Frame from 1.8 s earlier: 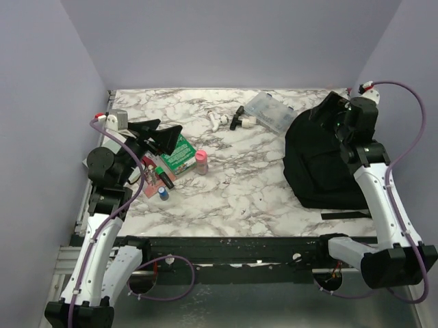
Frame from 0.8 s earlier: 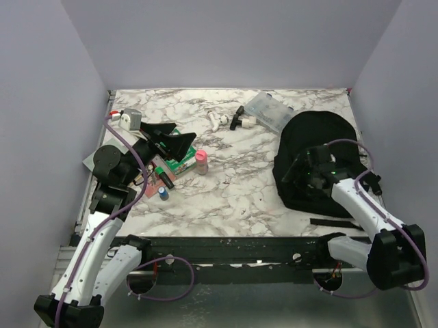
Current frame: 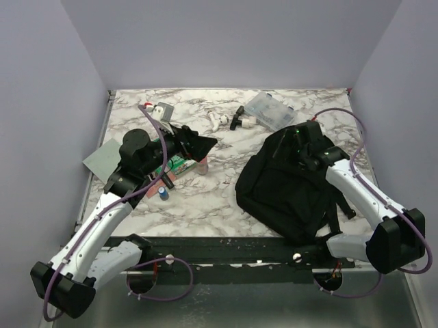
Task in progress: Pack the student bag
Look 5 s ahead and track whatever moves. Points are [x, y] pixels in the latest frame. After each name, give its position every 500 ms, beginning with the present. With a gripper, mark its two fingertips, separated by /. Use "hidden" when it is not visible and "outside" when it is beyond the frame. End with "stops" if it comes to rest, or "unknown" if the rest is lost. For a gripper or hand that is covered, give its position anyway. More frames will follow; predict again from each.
black backpack: [290, 185] [290, 185] [292, 185] [295, 181] [298, 177] [300, 176] [300, 176] [300, 176] [300, 177] [299, 178] [298, 180]
robot's left gripper: [199, 133]/[217, 140] [228, 197]/[246, 195] [239, 200]/[257, 192] [245, 182]/[249, 180] [245, 176]/[258, 174] [249, 183]/[257, 182] [252, 182]/[253, 182] [252, 182]/[253, 182] [252, 181]/[252, 181] stops
robot's right gripper: [275, 155]/[296, 164] [280, 166]/[301, 173] [274, 169]/[292, 175] [270, 164]/[287, 167] [271, 152]/[286, 153] [267, 156]/[277, 154] [270, 153]/[280, 152] [271, 151]/[275, 150] [279, 153]/[279, 153] [288, 149]/[288, 149] [295, 155]/[295, 155]

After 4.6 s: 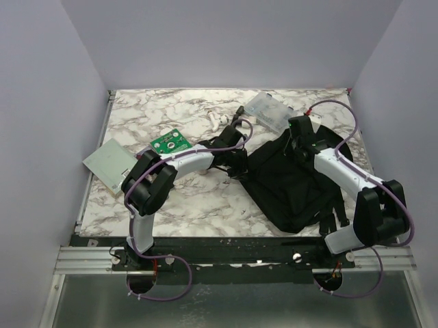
black backpack: [298, 178] [297, 180] [295, 182] [295, 183] [296, 184] [296, 184] [296, 184] [297, 184] [290, 177] [285, 173] [285, 174]
robot's left gripper: [252, 180]/[253, 180] [250, 179]/[250, 179] [241, 168]/[255, 166] [259, 147]/[276, 147] [266, 161]/[277, 160] [267, 163]/[282, 163] [266, 165]/[277, 165] [272, 164]/[272, 164] [265, 154]/[265, 154] [260, 149]/[260, 149] [262, 150]/[262, 150]
robot's right gripper: [291, 149]/[291, 149] [295, 154]/[295, 154] [290, 155]/[290, 155] [287, 155]/[287, 155] [285, 154]/[285, 154] [282, 154]/[282, 154] [281, 154]/[281, 154] [279, 155]/[279, 155] [296, 164]/[296, 164] [287, 166]/[288, 167] [267, 159]/[276, 162]

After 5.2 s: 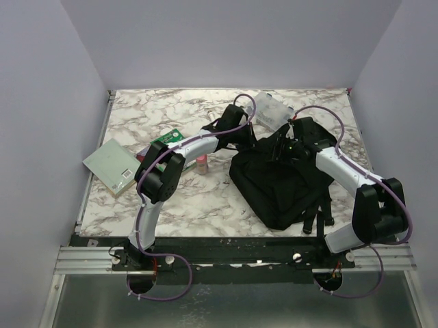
pink-capped bottle: [201, 162] [201, 162] [201, 162] [201, 162] [201, 162] [201, 162] [201, 162] [201, 162] [201, 162] [201, 162] [256, 139]
robot's left gripper: [262, 151]/[262, 151] [261, 152]/[261, 152] [258, 151]/[258, 151] [257, 145]/[257, 145] [250, 145]/[265, 141] [222, 142]/[240, 145] [171, 168]/[194, 171] [153, 175]/[178, 177] [154, 171]/[179, 174] [157, 172]/[181, 175] [187, 177]/[206, 179]
robot's right gripper: [268, 159]/[277, 162] [272, 157]/[275, 158] [289, 168]/[289, 168] [309, 193]/[309, 193] [303, 167]/[316, 177] [268, 164]/[285, 168] [217, 175]/[235, 171] [190, 160]/[209, 156] [194, 159]/[212, 155] [197, 159]/[206, 157] [260, 118]/[270, 121]

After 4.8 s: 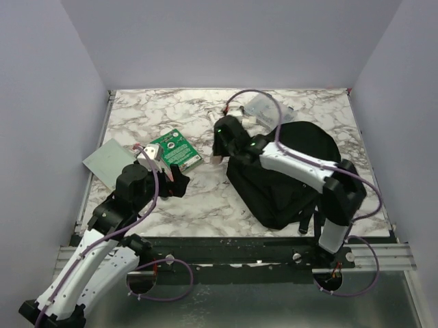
black backpack: [283, 174] [283, 174] [283, 174] [273, 181] [262, 188] [255, 192] stops
pink-capped bottle: [217, 154] [316, 117] [320, 117] [315, 119] [310, 121] [306, 122] [304, 123] [303, 126] [293, 134] [269, 166] [261, 187]
robot's left gripper: [167, 175]/[190, 178] [248, 172]/[270, 174] [278, 171]/[296, 167] [253, 194]/[270, 195] [235, 186]/[253, 190] [241, 186]/[250, 186] [234, 187]/[253, 185] [236, 186]/[252, 186] [243, 183]/[243, 183] [246, 175]/[246, 175] [247, 179]/[247, 179]
robot's right gripper: [216, 147]/[226, 146] [319, 108]/[328, 113] [324, 109]/[334, 114] [318, 111]/[328, 116] [312, 114]/[321, 118] [310, 114]/[319, 119] [308, 115]/[317, 120] [307, 118]/[316, 122] [303, 121]/[312, 125] [268, 162]/[275, 164] [257, 181]/[265, 182]

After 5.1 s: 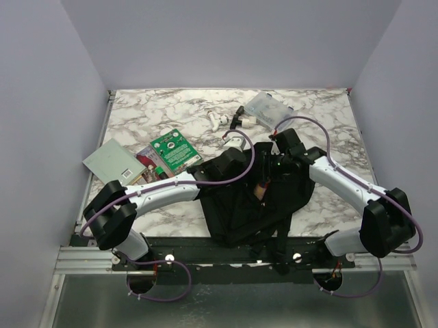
robot's left gripper: [247, 178]/[247, 178] [248, 177]/[248, 177] [249, 177]/[249, 177] [250, 177]/[250, 177] [251, 178]/[251, 178] [253, 179]/[253, 179] [238, 176]/[254, 177] [165, 150]/[188, 156] [135, 139]/[164, 143] [122, 141]/[150, 140] [125, 141]/[153, 140]
robot's right gripper: [258, 181]/[267, 181] [249, 181]/[262, 182] [250, 181]/[257, 182] [249, 181]/[260, 185] [245, 186]/[246, 186] [266, 167]/[269, 168] [259, 156]/[268, 157] [197, 166]/[212, 163] [161, 194]/[175, 185] [156, 193]/[165, 186] [158, 191]/[163, 188]

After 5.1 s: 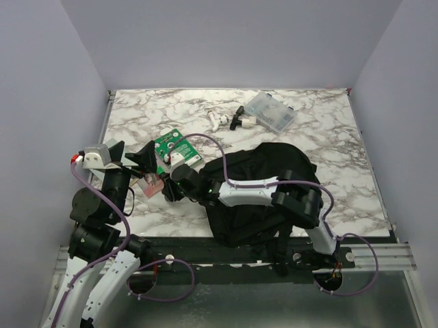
black backpack: [258, 195] [258, 195] [258, 195] [256, 196] [253, 198] [253, 199] [261, 202] [272, 208] stops
small blue bottle: [168, 195] [250, 150] [263, 178] [257, 188] [253, 192] [254, 194] [256, 197] [261, 201] stops
robot's left gripper: [125, 141]/[153, 140] [141, 139]/[167, 139] [148, 140]/[174, 141] [149, 140]/[174, 140] [155, 141]/[180, 141] [189, 190]/[205, 185] [220, 191]/[227, 189] [231, 182]/[237, 180] [226, 181]/[236, 179] [230, 185]/[241, 184] [228, 187]/[239, 186]
robot's right gripper: [165, 189]/[169, 186] [249, 145]/[255, 145] [258, 177]/[263, 177] [249, 183]/[253, 183] [247, 192]/[251, 192] [245, 196]/[249, 196] [248, 197]/[251, 198] [256, 194]/[265, 196] [264, 188]/[273, 190] [264, 187]/[274, 189] [274, 187]/[274, 187]

